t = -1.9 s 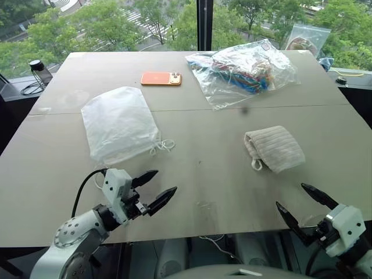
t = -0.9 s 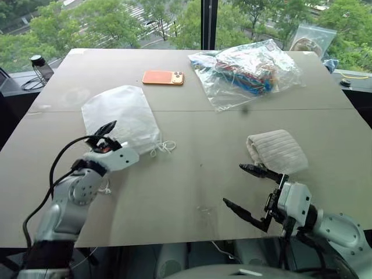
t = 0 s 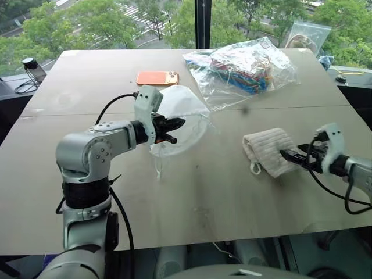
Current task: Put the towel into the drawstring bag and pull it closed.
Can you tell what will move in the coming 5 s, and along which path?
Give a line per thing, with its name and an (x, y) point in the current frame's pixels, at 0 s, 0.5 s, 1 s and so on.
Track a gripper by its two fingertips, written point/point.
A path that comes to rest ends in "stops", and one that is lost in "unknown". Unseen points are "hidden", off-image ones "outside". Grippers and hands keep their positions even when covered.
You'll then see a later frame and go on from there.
white drawstring bag: (176, 119) (173, 116) (178, 113) (177, 94) (180, 96) (186, 100) (192, 95) (191, 112) (189, 129) (195, 119) (201, 109)
folded beige towel: (271, 152) (256, 148) (216, 163) (207, 140) (205, 120) (205, 113) (217, 101) (216, 125) (212, 151) (214, 131) (217, 110)
left gripper: (185, 120)/(185, 121) (184, 115)/(184, 116) (192, 112)/(192, 113) (194, 128)/(194, 129) (213, 132)/(213, 133) (231, 136)/(231, 137) (223, 135)/(223, 136) (216, 143)/(216, 144) (211, 151)/(211, 152) (223, 144)/(223, 145) (236, 137)/(236, 138)
right gripper: (280, 151)/(297, 146) (257, 148)/(261, 147) (221, 163)/(223, 162) (213, 137)/(215, 136) (209, 120)/(211, 119) (210, 120)/(212, 118) (222, 109)/(225, 106) (221, 127)/(232, 123) (220, 155)/(239, 148) (221, 136)/(234, 130) (223, 116)/(228, 113)

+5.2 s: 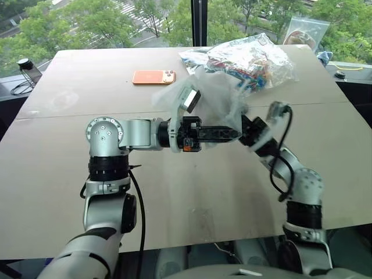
white drawstring bag: (203, 105) (189, 124) (193, 100) (203, 96) (217, 93) (220, 112) (213, 107) (201, 107) (186, 117) (172, 130) (169, 123)
folded beige towel: (219, 102) (206, 129) (219, 116) (222, 117) (237, 119) (231, 141) (225, 133) (216, 125) (216, 137) (222, 157) (222, 156)
left gripper: (241, 134)/(241, 135) (230, 151)/(230, 152) (213, 119)/(213, 120) (219, 116)/(218, 118) (219, 123)/(219, 125) (226, 137)/(225, 138) (218, 128)/(218, 129) (223, 130)/(223, 131) (217, 134)/(217, 135) (197, 135)/(198, 137) (182, 132)/(187, 139)
right gripper: (224, 109)/(226, 106) (210, 120)/(213, 118) (217, 123)/(219, 122) (217, 123)/(219, 121) (238, 116)/(240, 115) (231, 141)/(233, 140) (221, 134)/(225, 133) (215, 131)/(218, 130) (220, 147)/(225, 144) (227, 167)/(236, 162) (230, 166)/(241, 155)

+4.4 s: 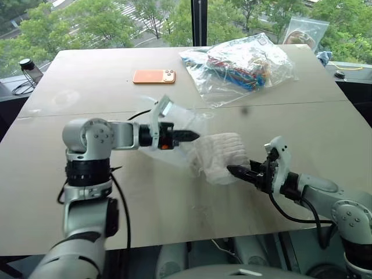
white drawstring bag: (172, 131) (170, 124) (167, 118) (167, 117) (167, 117) (167, 115) (166, 111) (176, 116) (176, 112) (173, 109) (181, 109)
folded beige towel: (221, 158) (222, 156) (222, 155) (222, 155) (222, 155) (222, 155) (214, 154) (198, 158) (199, 156) (206, 135) (220, 121)
left gripper: (200, 135)/(200, 137) (185, 133)/(189, 139) (170, 130)/(178, 141) (172, 130)/(175, 142) (173, 134)/(174, 143) (174, 135)/(175, 136) (179, 129)/(179, 130) (185, 127)/(185, 128) (191, 124)/(191, 125) (192, 121)/(192, 123) (194, 117)/(194, 118)
right gripper: (227, 167)/(235, 163) (230, 166)/(240, 156) (233, 166)/(245, 149) (230, 157)/(245, 141) (227, 147)/(244, 134) (219, 153)/(237, 145) (208, 159)/(221, 151) (203, 161)/(206, 159) (204, 160)/(206, 159) (205, 137)/(208, 135) (221, 123)/(223, 122)

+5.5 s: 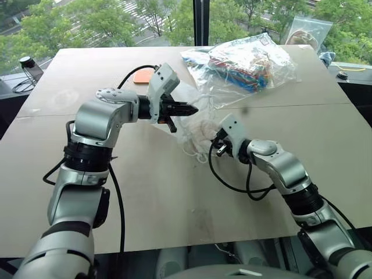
white drawstring bag: (183, 114) (184, 109) (179, 104) (169, 96) (177, 96) (184, 109) (190, 124) (188, 127) (188, 127) (185, 116) (187, 118)
folded beige towel: (205, 137) (214, 132) (208, 131) (196, 133) (193, 126) (196, 128) (200, 135) (198, 137) (198, 137) (194, 127) (195, 128)
left gripper: (199, 109)/(199, 110) (195, 112)/(195, 113) (199, 116)/(199, 118) (204, 122)/(204, 123) (209, 128)/(209, 129) (216, 133)/(216, 134) (212, 128)/(212, 129) (208, 131)/(208, 133) (208, 132)/(208, 133) (201, 119)/(201, 120) (176, 162)/(184, 176)
right gripper: (210, 141)/(212, 139) (216, 136)/(218, 135) (208, 134)/(211, 133) (196, 136)/(198, 135) (194, 134)/(198, 130) (199, 137)/(205, 130) (213, 148)/(223, 136) (227, 132)/(242, 123) (224, 124)/(235, 117) (238, 117)/(241, 116) (238, 121)/(239, 120)

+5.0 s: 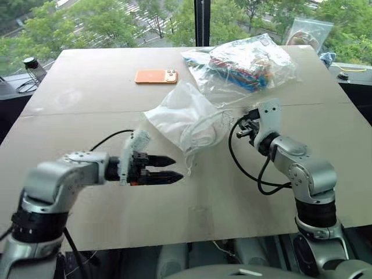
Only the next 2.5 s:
white drawstring bag: (187, 118) (186, 117) (185, 117) (206, 88) (225, 63) (241, 83)
folded beige towel: (195, 128) (194, 128) (193, 128) (208, 99) (222, 77) (239, 95)
left gripper: (176, 162)/(184, 176) (192, 156)/(204, 170) (210, 169)/(211, 170) (172, 74)/(173, 75) (138, 24)/(140, 24) (145, 60)/(146, 61)
right gripper: (238, 121)/(239, 120) (239, 122)/(241, 121) (240, 123)/(242, 122) (284, 62)/(286, 61) (330, 14)/(333, 14) (355, 36)/(357, 35)

